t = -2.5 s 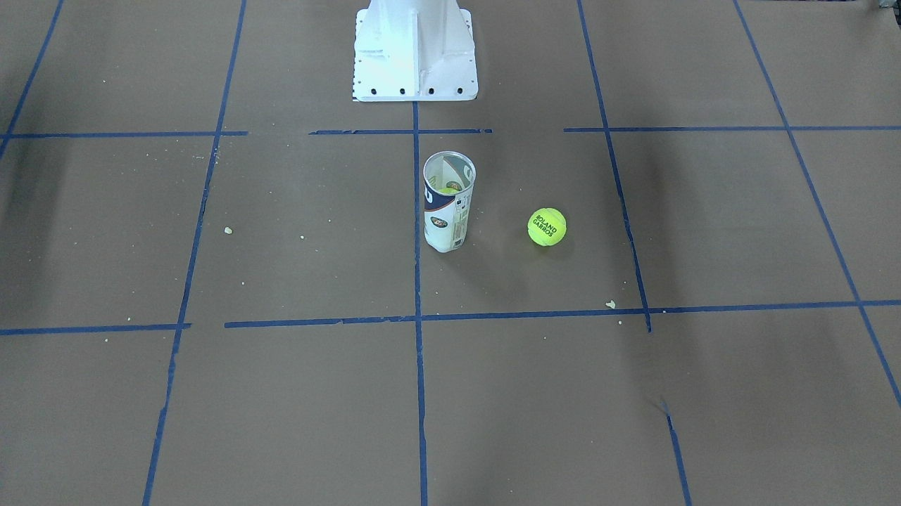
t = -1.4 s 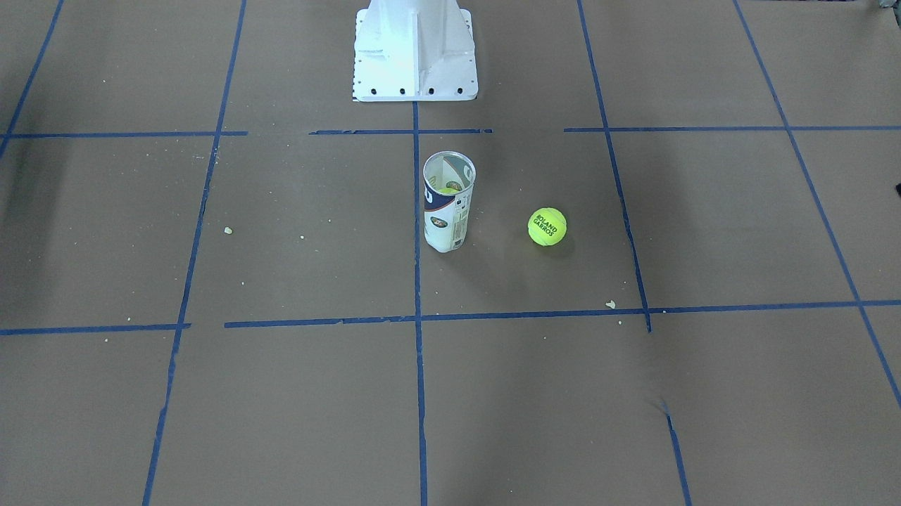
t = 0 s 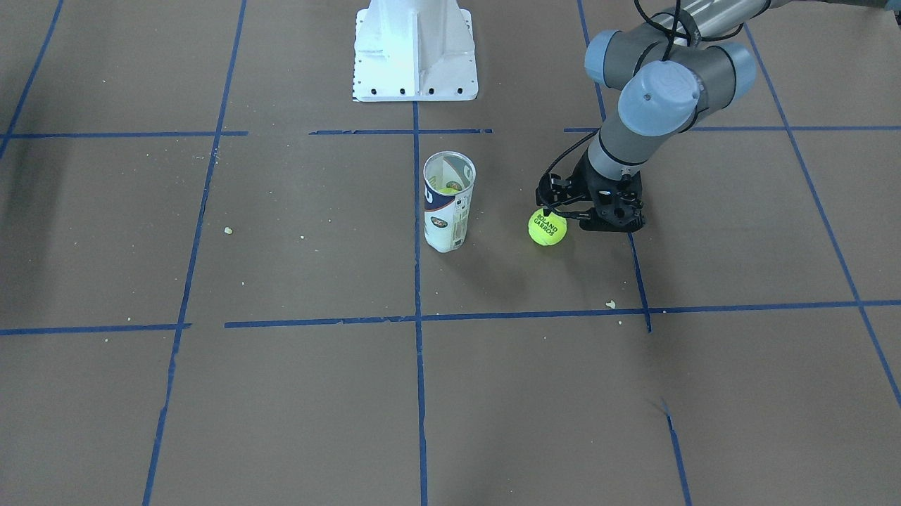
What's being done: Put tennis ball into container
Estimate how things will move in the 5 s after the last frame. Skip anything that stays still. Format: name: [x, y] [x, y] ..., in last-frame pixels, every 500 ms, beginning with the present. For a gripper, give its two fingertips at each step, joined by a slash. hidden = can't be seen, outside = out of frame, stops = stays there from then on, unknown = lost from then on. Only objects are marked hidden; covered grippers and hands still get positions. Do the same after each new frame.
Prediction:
yellow tennis ball: [546, 226] [546, 226] [546, 226] [546, 226] [546, 225] [546, 224] [548, 186] [540, 153] [494, 150] [468, 164] [460, 171]
black robot gripper: [549, 212]/[610, 225] [536, 226]/[590, 232] [526, 235]/[577, 236] [525, 234]/[575, 236] [527, 232]/[570, 232] [529, 229]/[565, 229] [529, 191]/[571, 191] [517, 158]/[565, 157] [473, 156]/[519, 153] [448, 170]/[491, 167] [439, 166]/[488, 165]

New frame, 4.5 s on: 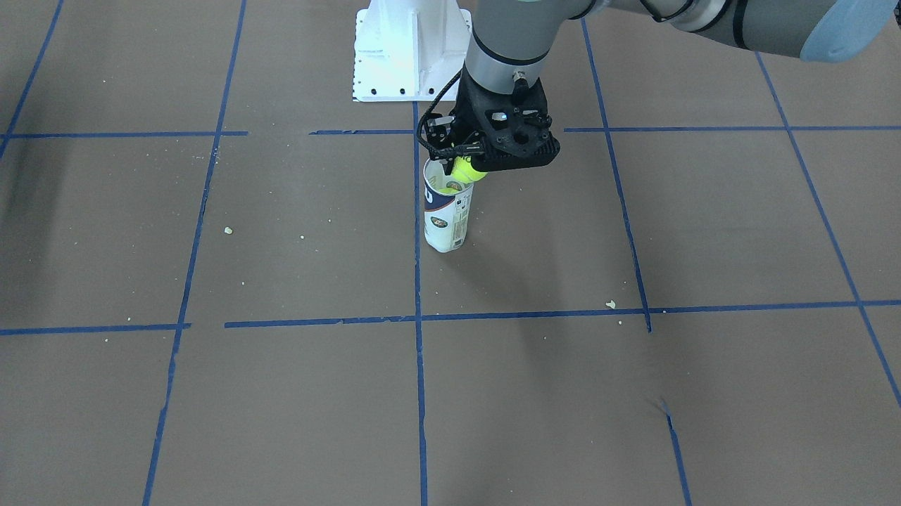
yellow tennis ball: [467, 164] [460, 171] [453, 178] stops
black robot gripper: [448, 170]/[490, 167] [439, 166]/[488, 165] [430, 162]/[487, 162] [438, 159]/[501, 159] [536, 172]/[605, 175] [778, 215]/[853, 226] outside outside outside outside outside

